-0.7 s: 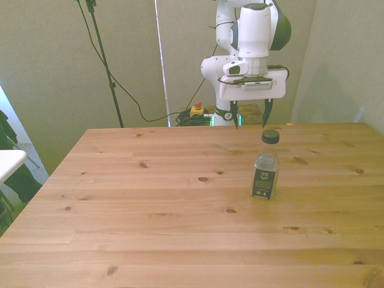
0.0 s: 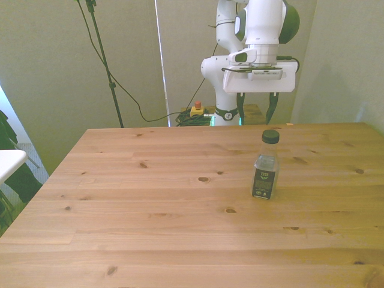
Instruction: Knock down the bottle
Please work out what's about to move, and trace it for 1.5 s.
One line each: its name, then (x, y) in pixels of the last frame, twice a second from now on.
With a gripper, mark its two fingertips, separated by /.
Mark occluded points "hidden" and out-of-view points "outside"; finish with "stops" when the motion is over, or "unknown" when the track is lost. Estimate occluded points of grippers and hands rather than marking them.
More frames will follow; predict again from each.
robot gripper: (242, 125)/(267, 125) (253, 134)/(266, 135) (266, 142)/(268, 142) (261, 158)/(262, 158)

